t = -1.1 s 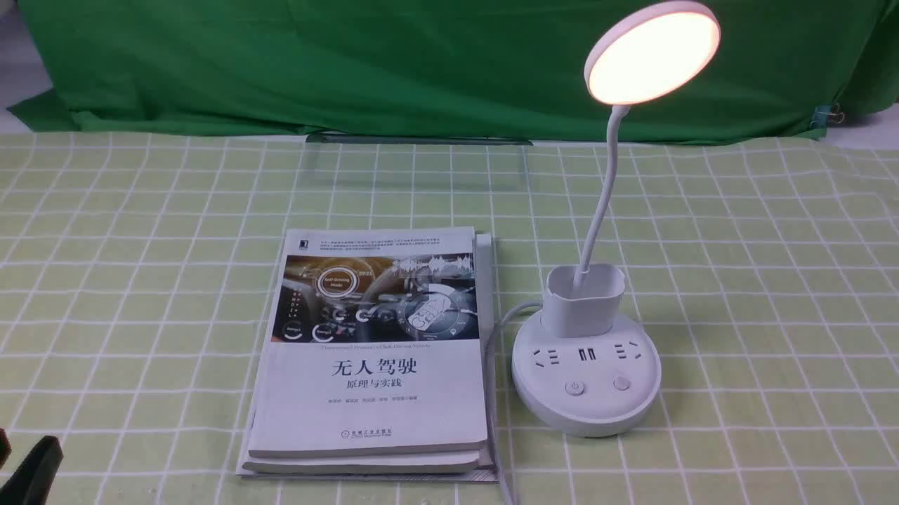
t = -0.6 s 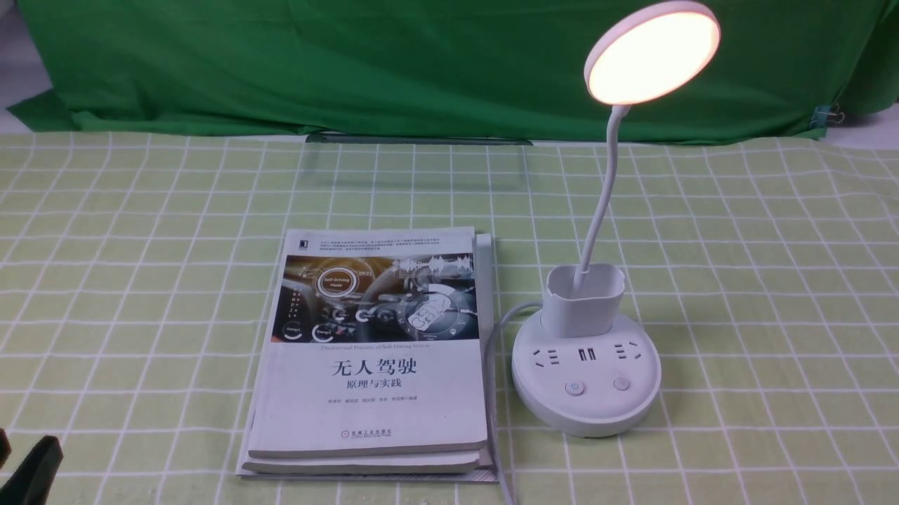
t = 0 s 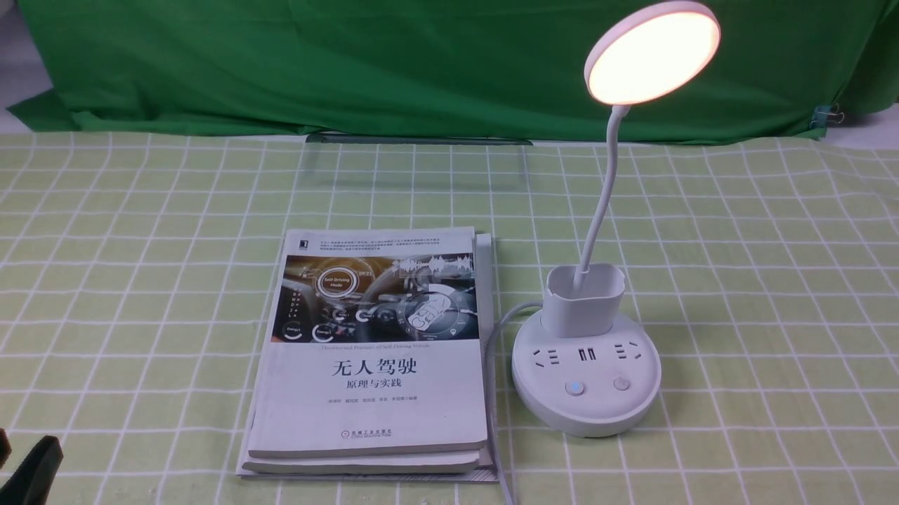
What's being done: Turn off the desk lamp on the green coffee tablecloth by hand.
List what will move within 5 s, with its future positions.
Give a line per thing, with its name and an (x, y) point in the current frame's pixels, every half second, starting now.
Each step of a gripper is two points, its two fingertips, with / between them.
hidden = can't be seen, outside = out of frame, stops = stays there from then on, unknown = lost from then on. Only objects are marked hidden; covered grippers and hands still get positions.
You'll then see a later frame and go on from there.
robot's right gripper: outside outside outside (700, 316)/(705, 315) (606, 326)/(611, 325) (604, 344)/(608, 343) (614, 311)/(618, 309) (608, 341)/(612, 340) (614, 306)/(618, 305) (606, 346)/(610, 345) (673, 351)/(678, 349)

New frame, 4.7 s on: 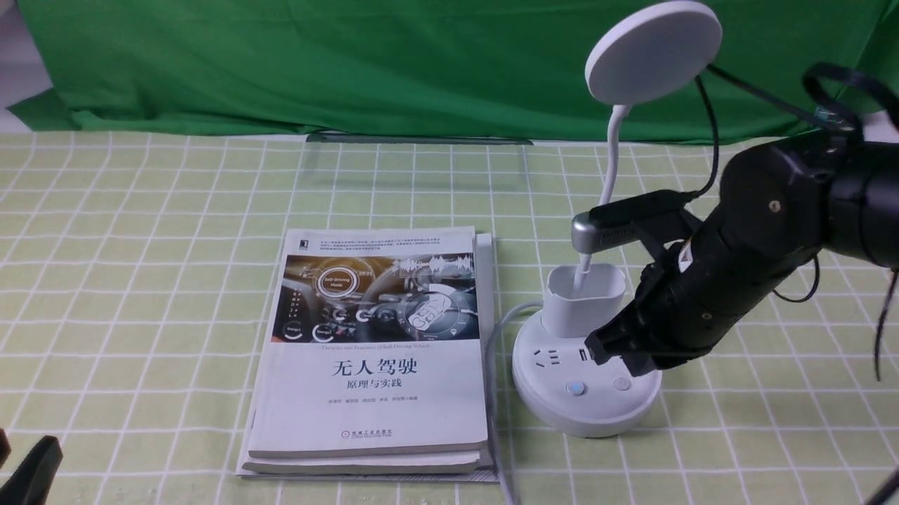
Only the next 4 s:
robot's right gripper: (618, 329)/(623, 327) (719, 379)/(725, 377) (734, 274)/(739, 272) outside outside outside outside stops

